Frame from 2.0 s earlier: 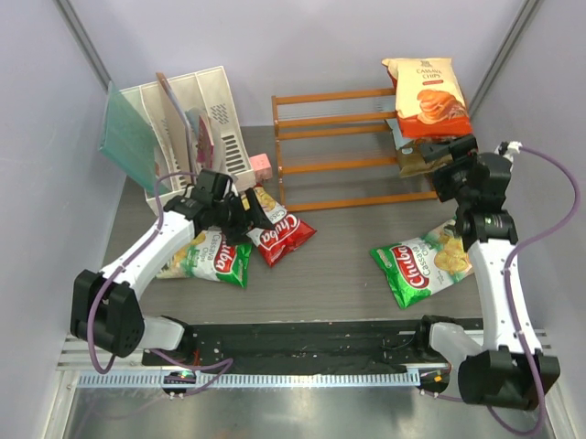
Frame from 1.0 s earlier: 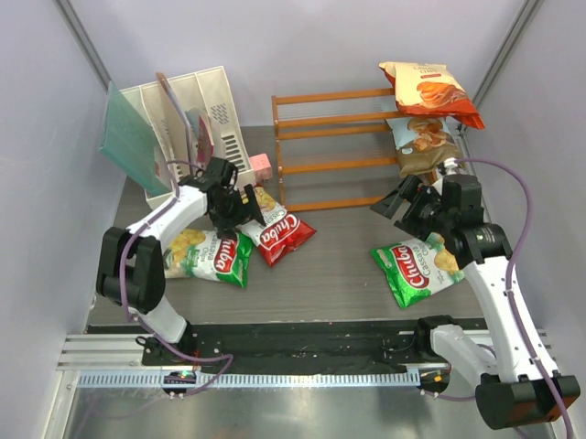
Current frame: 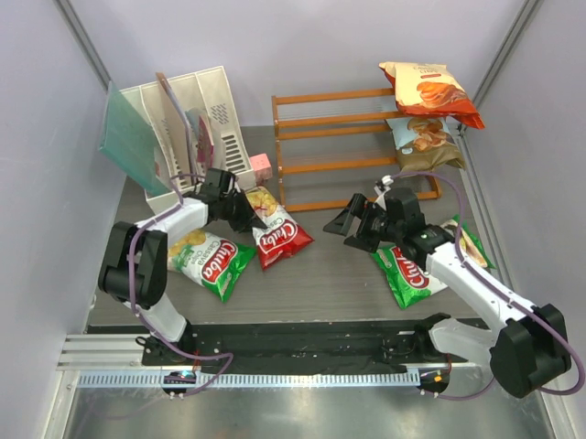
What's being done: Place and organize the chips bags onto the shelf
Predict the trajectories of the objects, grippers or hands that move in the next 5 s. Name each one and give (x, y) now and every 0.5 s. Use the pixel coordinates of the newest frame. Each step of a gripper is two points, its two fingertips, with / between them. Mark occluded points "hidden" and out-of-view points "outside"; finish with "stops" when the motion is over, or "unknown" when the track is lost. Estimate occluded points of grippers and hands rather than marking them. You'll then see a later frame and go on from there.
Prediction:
red Chuba chips bag: (276, 228) (279, 234) (286, 240) (289, 245) (288, 246) (296, 230) (314, 192) (319, 161) (321, 149) (319, 151) (312, 151)
robot's left gripper: (265, 227)/(266, 227) (271, 235)/(271, 235) (283, 237)/(283, 237) (284, 240)/(284, 240) (279, 251)/(282, 247) (239, 240)/(260, 221) (236, 242)/(258, 223) (236, 242)/(257, 223) (236, 241)/(258, 223) (234, 244)/(257, 226) (232, 247)/(255, 231)
robot's right gripper: (325, 228)/(344, 241) (309, 244)/(327, 259) (293, 250)/(311, 266) (290, 243)/(307, 259) (296, 248)/(298, 250) (308, 234)/(310, 235) (329, 182)/(330, 183) (332, 151)/(333, 152) (332, 145)/(332, 145) (327, 153)/(327, 153) (317, 161)/(317, 161)

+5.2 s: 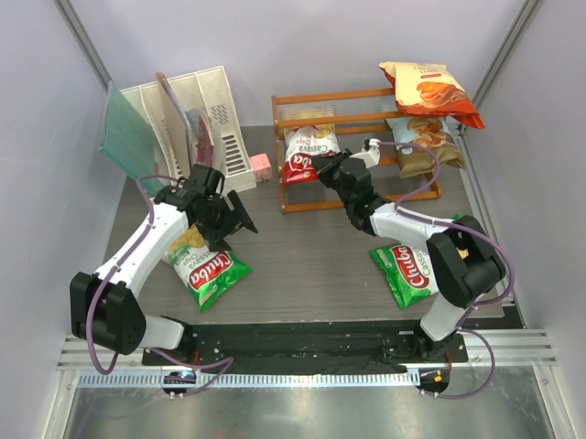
green Chuba chips bag: (202, 262) (202, 262) (202, 262) (202, 262) (202, 261) (202, 260) (207, 255) (216, 246) (236, 238) (242, 238) (245, 239)
robot's left gripper: (232, 247)/(255, 231) (234, 249)/(257, 232) (233, 245)/(256, 228) (180, 238)/(209, 220) (162, 277)/(190, 254) (175, 282)/(195, 254) (193, 269)/(204, 249) (203, 242)/(204, 242) (223, 237)/(223, 236) (232, 238)/(232, 237) (237, 240)/(237, 240)
robot's right gripper: (314, 159)/(315, 160) (307, 162)/(321, 175) (317, 163)/(335, 178) (339, 180)/(358, 194) (340, 199)/(363, 210) (340, 197)/(363, 208) (339, 198)/(362, 209) (332, 210)/(353, 222) (305, 220)/(324, 233) (275, 239)/(291, 250) (259, 247)/(275, 258)

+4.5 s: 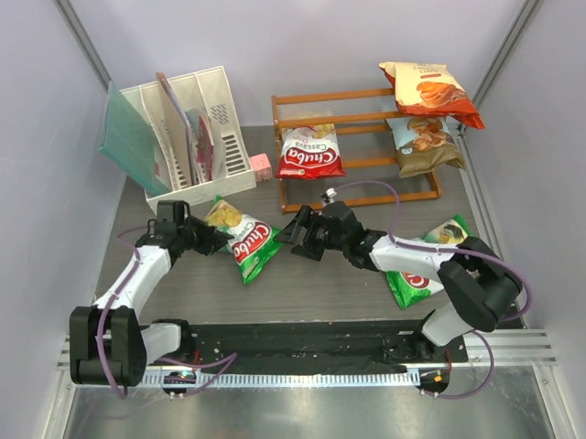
green Chuba chips bag: (242, 238) (245, 239) (242, 243) (249, 247) (273, 239) (313, 233) (332, 217) (338, 207) (329, 196) (320, 179) (310, 178)
robot's left gripper: (232, 238)/(232, 237) (237, 240)/(237, 240) (239, 248)/(239, 248) (226, 284)/(241, 264) (213, 273)/(231, 253) (214, 274)/(231, 253) (214, 272)/(232, 252) (215, 270)/(233, 250) (215, 265)/(233, 246) (215, 265)/(233, 245) (211, 268)/(230, 248)
robot's right gripper: (274, 239)/(291, 250) (259, 247)/(275, 258) (257, 251)/(272, 261) (264, 255)/(266, 257) (302, 243)/(304, 244) (340, 247)/(343, 248) (352, 226)/(355, 228) (355, 221)/(357, 224) (340, 206)/(341, 208) (325, 191)/(326, 194) (308, 198)/(309, 204)

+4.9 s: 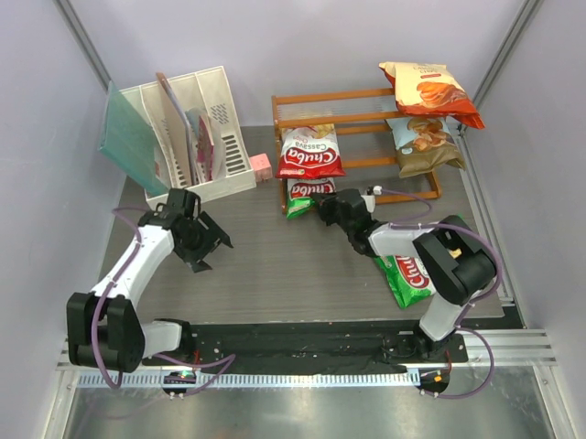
green Chuba chips bag: (429, 261) (429, 261) (429, 261) (429, 261) (429, 261) (428, 261) (425, 258) (418, 255) (398, 250) (362, 258) (334, 273)
robot's left gripper: (212, 266)/(230, 246) (210, 265)/(229, 245) (211, 264)/(231, 245) (216, 265)/(236, 247) (221, 263)/(241, 247) (225, 265)/(244, 249) (234, 254)/(248, 242) (242, 241)/(242, 241) (242, 240)/(242, 240) (242, 234)/(246, 231) (256, 247)/(275, 236)
robot's right gripper: (312, 196)/(312, 199) (311, 201)/(316, 221) (364, 189)/(368, 216) (410, 235)/(424, 265) (434, 262)/(451, 291) (440, 266)/(454, 296) (433, 280)/(435, 284) (429, 279)/(429, 279) (406, 268)/(406, 268) (379, 272)/(379, 272) (348, 285)/(348, 285)

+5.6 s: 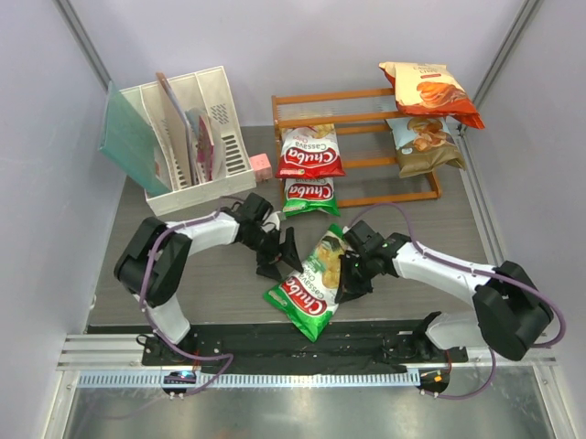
green Chuba chips bag: (314, 283) (316, 288) (316, 292) (312, 291) (283, 285) (266, 258) (236, 238) (232, 218) (230, 204) (231, 207) (232, 210)
robot's left gripper: (283, 279)/(303, 271) (296, 281)/(315, 274) (308, 296)/(325, 293) (313, 292)/(313, 292) (279, 290)/(279, 290) (264, 261)/(264, 261) (231, 238)/(231, 238) (234, 220)/(234, 220) (234, 208)/(234, 208) (236, 208)/(236, 208) (239, 216)/(239, 216)
robot's right gripper: (337, 301)/(337, 301) (340, 306)/(340, 306) (341, 307)/(341, 307) (337, 301)/(337, 301) (332, 279)/(346, 280) (307, 263)/(328, 267) (278, 235)/(301, 245) (253, 232)/(273, 248) (251, 228)/(269, 247) (252, 218)/(267, 239) (251, 212)/(264, 233)

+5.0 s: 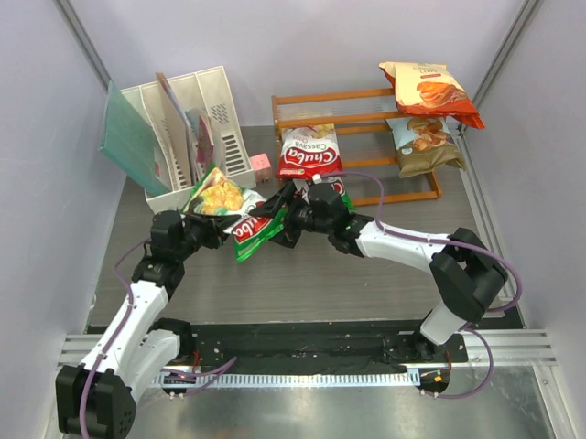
green Chuba chips bag: (233, 210) (229, 211) (229, 212) (232, 214) (254, 217) (304, 208) (365, 211) (383, 238) (404, 230) (407, 218) (396, 214)
robot's left gripper: (239, 216)/(239, 216) (238, 219)/(238, 218) (240, 220)/(240, 220) (234, 232)/(234, 209) (205, 232)/(210, 210) (198, 246)/(207, 225) (198, 246)/(207, 225) (200, 245)/(208, 224) (201, 245)/(209, 224) (203, 242)/(210, 221) (204, 241)/(211, 221)
robot's right gripper: (251, 212)/(264, 233) (245, 216)/(257, 237) (249, 220)/(252, 226) (249, 225)/(253, 230) (273, 221)/(277, 225) (328, 213)/(333, 216) (386, 217)/(391, 222) (399, 242)/(404, 248) (421, 226)/(424, 233) (415, 221)/(415, 228) (401, 220)/(400, 227)

